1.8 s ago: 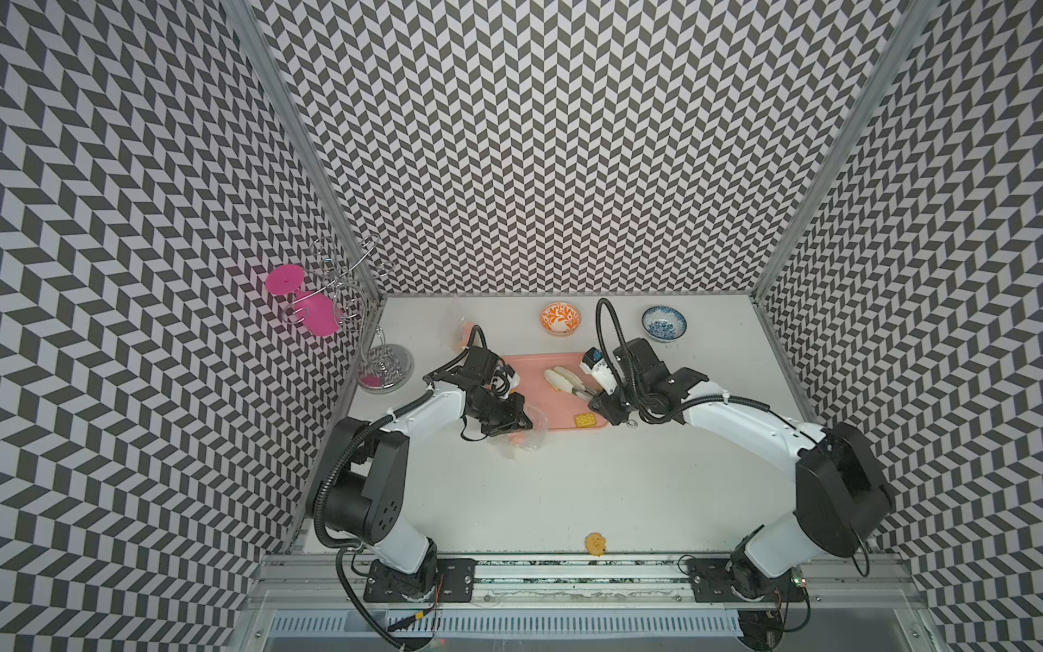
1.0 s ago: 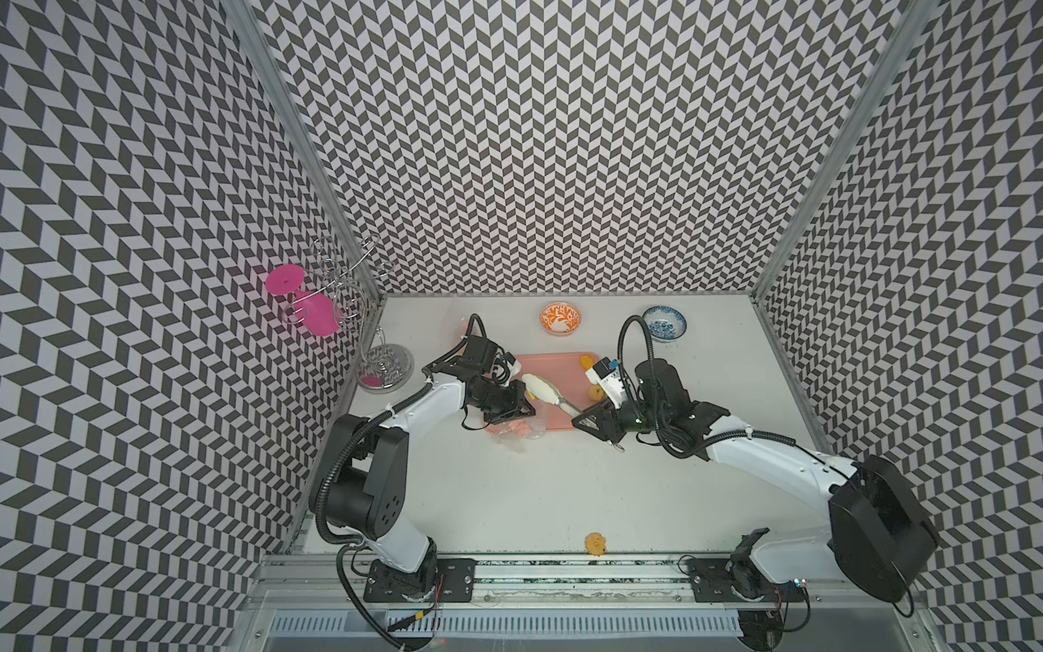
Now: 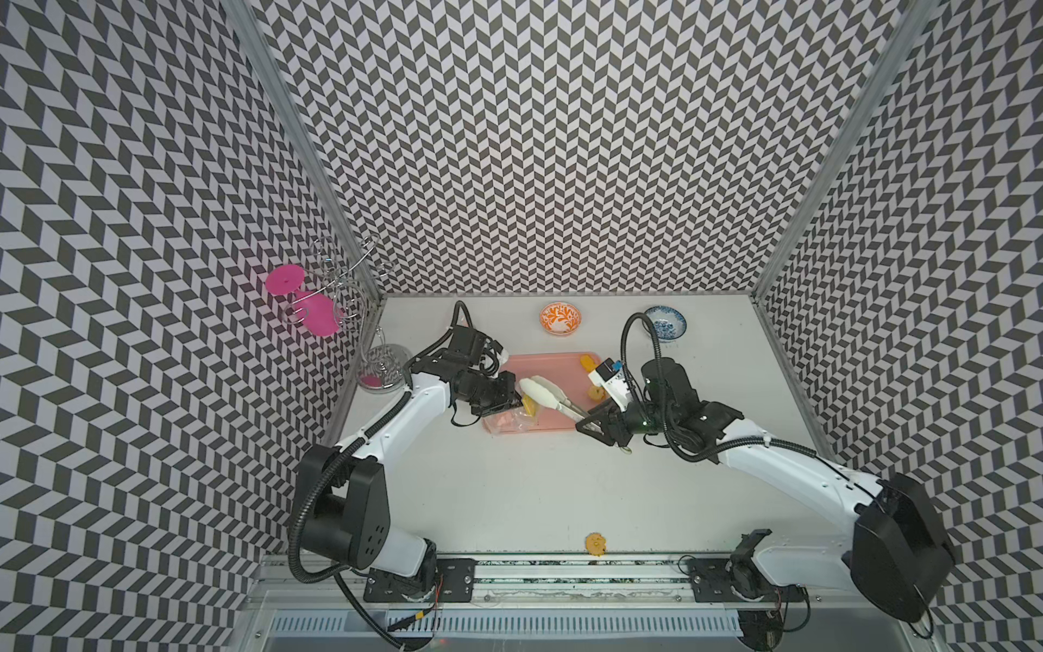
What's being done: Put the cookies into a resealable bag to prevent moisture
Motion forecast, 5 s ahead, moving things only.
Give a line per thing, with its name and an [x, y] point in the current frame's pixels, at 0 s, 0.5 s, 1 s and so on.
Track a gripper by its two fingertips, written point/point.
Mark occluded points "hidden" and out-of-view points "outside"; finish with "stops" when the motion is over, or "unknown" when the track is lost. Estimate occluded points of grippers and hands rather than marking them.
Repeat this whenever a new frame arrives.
white-tipped tongs: [570, 412] [581, 408] [589, 407] [587, 421] [591, 420] [593, 414] [596, 416] [587, 421] [582, 448] [588, 434] [597, 424]
clear resealable bag: [510, 421] [514, 423] [520, 425] [532, 423] [535, 423] [536, 416] [539, 417] [530, 423] [515, 455] stops
small yellow cookie: [530, 407] [531, 413] [532, 421] [535, 436] [537, 438] [539, 432] [543, 432] [530, 439] [511, 471] stops
left gripper: [520, 406]/[523, 401] [525, 408]/[529, 402] [531, 408]/[534, 402] [534, 403]/[537, 398] [530, 406]/[533, 401] [517, 409]/[518, 404] [523, 411]/[526, 406] [515, 412]/[517, 407] [502, 446]/[505, 441] [506, 440]/[510, 436] [510, 434]/[513, 429]
right gripper: [575, 427]/[582, 419] [586, 423]/[593, 414] [594, 422]/[600, 414] [591, 432]/[595, 425] [594, 430]/[599, 423] [597, 425]/[601, 419] [598, 425]/[603, 419] [591, 431]/[596, 424] [587, 458]/[592, 450] [591, 448]/[599, 437] [598, 436]/[607, 426]

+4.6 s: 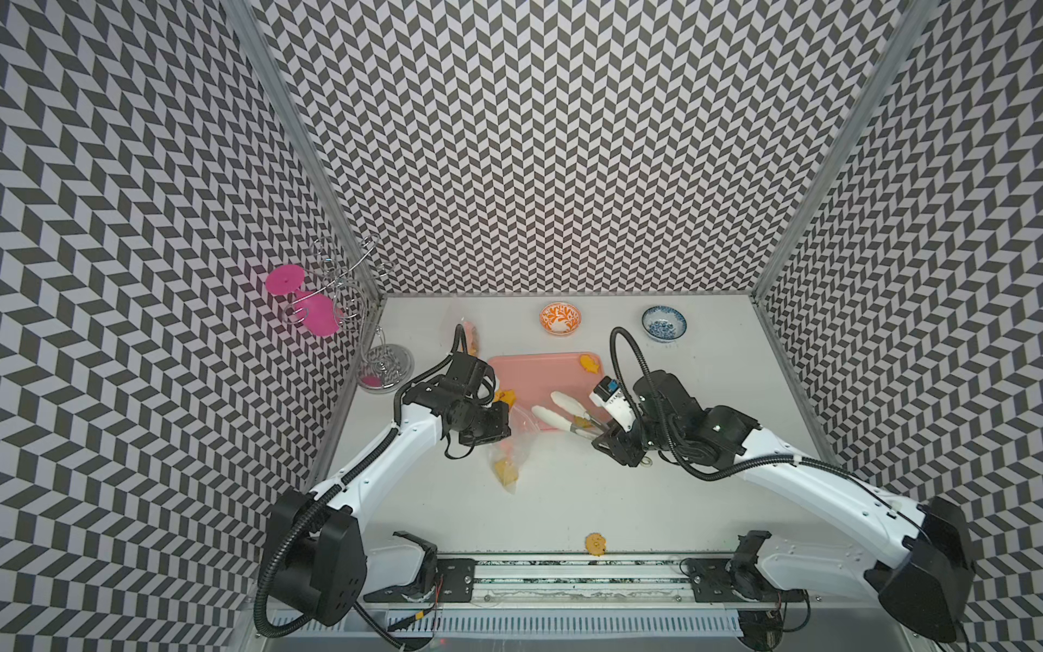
white-tipped tongs: [590, 429] [599, 422] [607, 416] [605, 413] [586, 414] [568, 415] [561, 420] [563, 420] [585, 401] [606, 381] [606, 380]
round golden cookie: hidden hidden hidden [590, 393] hidden hidden hidden [506, 445] stops
right gripper: [592, 443]/[601, 432] [600, 435]/[609, 424] [608, 426]/[616, 417] [606, 422]/[613, 414] [588, 425]/[595, 418] [571, 428]/[576, 421] [565, 433]/[570, 425] [566, 432]/[573, 424] [585, 410]/[593, 402] [605, 388]/[613, 380] [604, 385]/[611, 378]

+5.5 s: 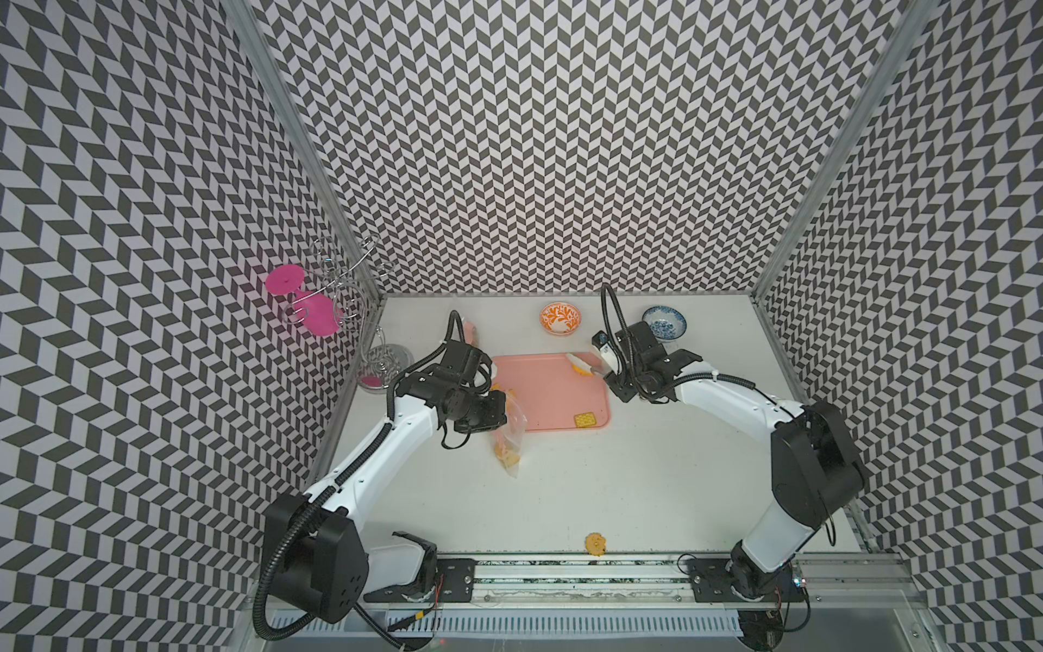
white-tipped tongs: [605, 377] [603, 381] [601, 380] [589, 393] [557, 425] [555, 422] [560, 419] [591, 420] [623, 421] [614, 412] [606, 403]
oval orange cookie: [582, 365] [580, 367] [579, 367] [556, 378] [515, 417] [509, 439] [504, 456] stops
rectangular yellow cookie: [585, 421] [585, 421] [585, 421] [585, 421] hidden hidden hidden hidden [583, 421] [580, 409] [577, 398]
right gripper: [605, 381]/[611, 375] [601, 388]/[610, 380] [600, 385]/[606, 378] [593, 404]/[599, 397] [563, 439]/[569, 433] [561, 436]/[568, 429] [565, 433]/[573, 425] [594, 431]/[601, 421] [624, 429]/[629, 417] [615, 419]/[621, 407] [606, 409]/[613, 398]

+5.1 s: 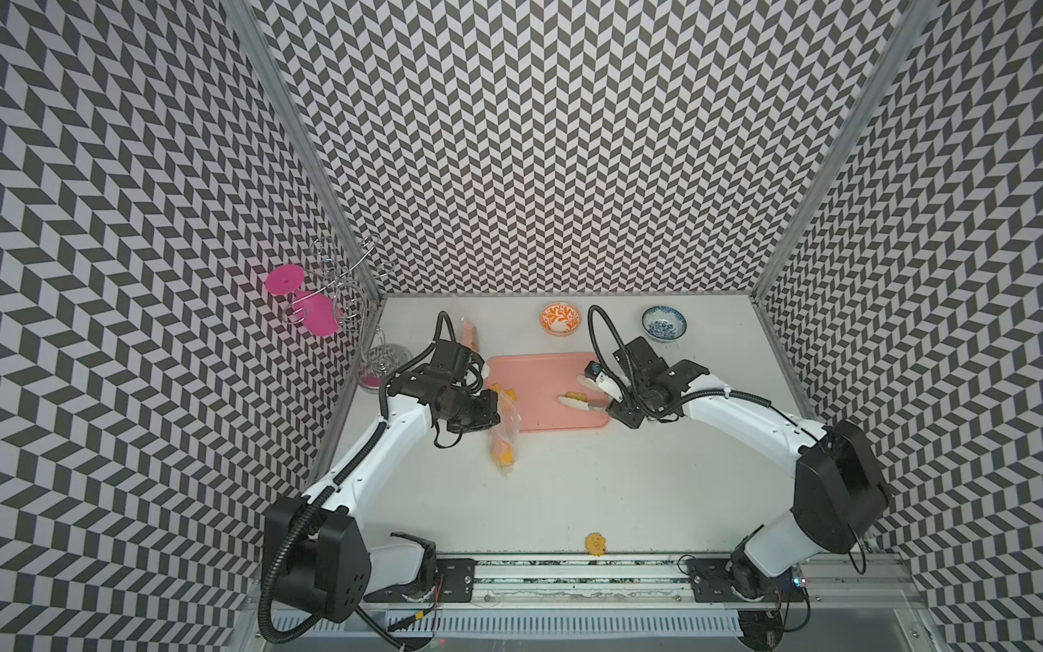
white-tipped tongs: [606, 404] [608, 403] [610, 406] [611, 404] [611, 408] [607, 415] [606, 417] [605, 413] [588, 411] [559, 419] [547, 423]
rectangular yellow cookie: [575, 396] [575, 396] [575, 396] [572, 403] [570, 405] [570, 403] [572, 401] [572, 395] [554, 392] [521, 400] [507, 415]
right gripper: [606, 411]/[613, 399] [608, 409]/[614, 398] [610, 411]/[614, 403] [613, 410]/[618, 401] [613, 416]/[619, 406] [608, 422]/[614, 412] [604, 425]/[610, 417] [603, 422]/[609, 415] [590, 420]/[597, 414] [565, 432]/[572, 426] [554, 436]/[560, 428]

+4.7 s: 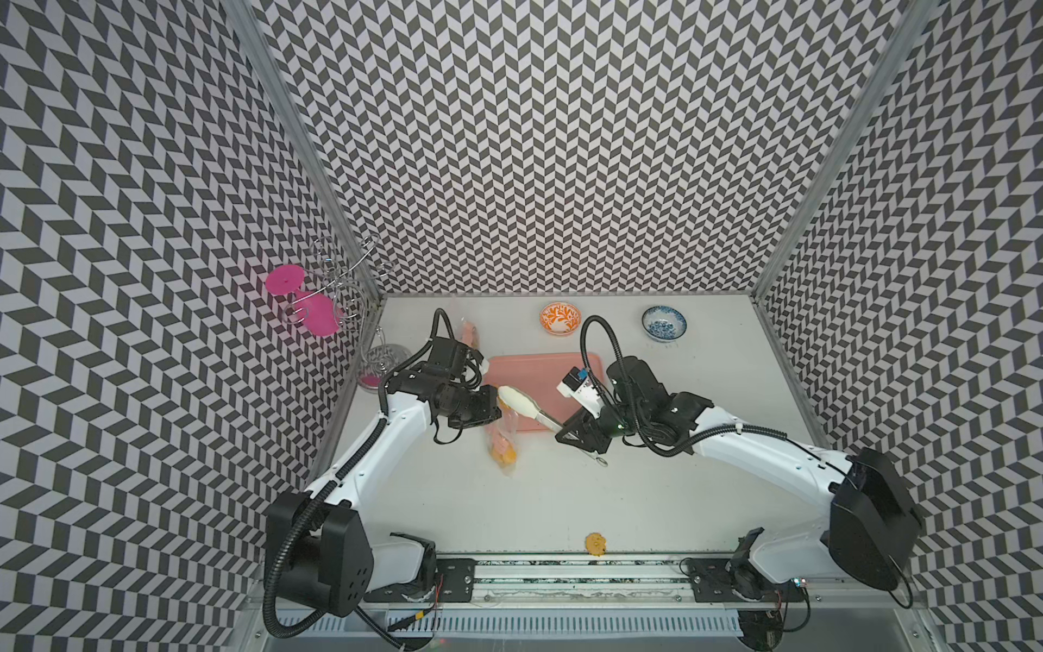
white-tipped tongs: [548, 422] [547, 423] [546, 423] [547, 421] [547, 417] [545, 409] [551, 406] [560, 397] [545, 412] [538, 421] [539, 409]
rectangular yellow cookie: [508, 403] [505, 424] [499, 438] [489, 441] stops
orange cookie: hidden hidden [507, 398] [507, 398] [507, 397] [509, 394] [518, 388] [528, 379] [502, 397] [496, 415] [493, 438]
left gripper: [499, 419]/[502, 414] [493, 419]/[496, 414] [485, 419]/[488, 414] [475, 420]/[478, 415] [468, 421]/[469, 416] [468, 421]/[470, 416] [473, 422]/[475, 417] [483, 421]/[485, 416] stops
right gripper: [556, 437]/[562, 430] [553, 436]/[559, 427] [550, 434]/[557, 424] [549, 430]/[555, 419] [546, 425]/[553, 414] [542, 416]/[549, 406] [552, 413]/[557, 405] [566, 407]/[572, 399] [552, 424]/[559, 418] [545, 433]/[552, 424] [544, 423]/[552, 413]

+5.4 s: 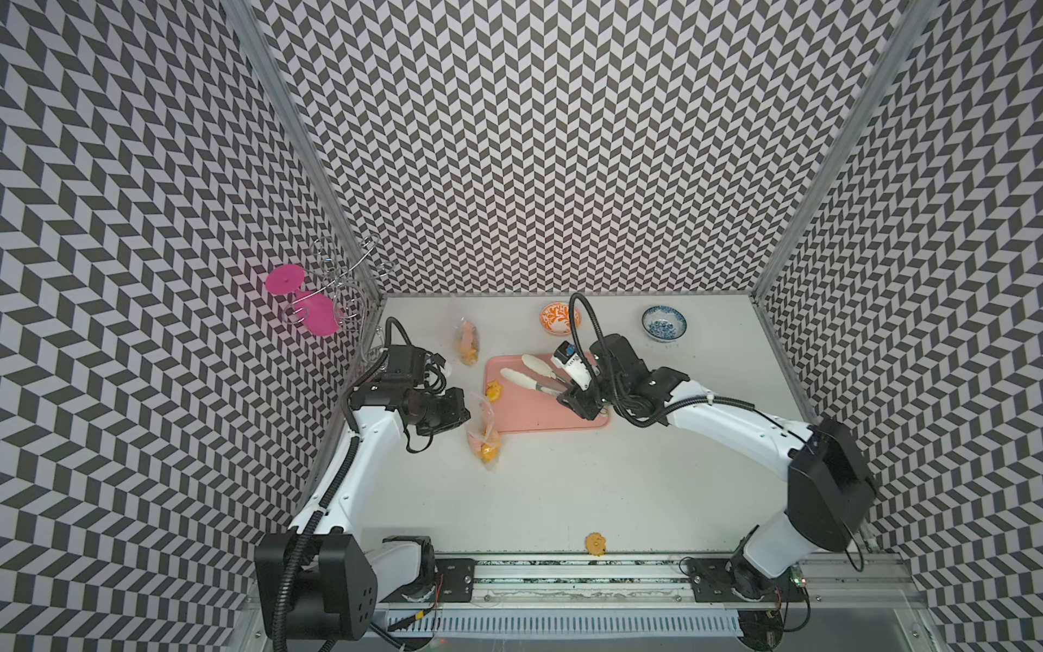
white-tipped tongs: [556, 388] [538, 400] [532, 404] [534, 404] [537, 403] [544, 401] [559, 391] [554, 405] [551, 409] [544, 407] [539, 411]
fish-shaped orange cookie: [494, 393] [494, 390] [495, 387] [496, 384] [499, 384] [504, 388] [512, 378] [504, 392] [499, 401] [497, 404] [497, 421]
right gripper: [557, 399]/[566, 390] [536, 408]/[545, 398] [529, 411]/[537, 401] [530, 411]/[537, 402] [535, 410]/[541, 402] [543, 409]/[549, 401] [562, 401]/[569, 394] [559, 415]/[565, 408] [554, 416]/[561, 409] [548, 414]/[554, 406] [541, 419]/[548, 407]

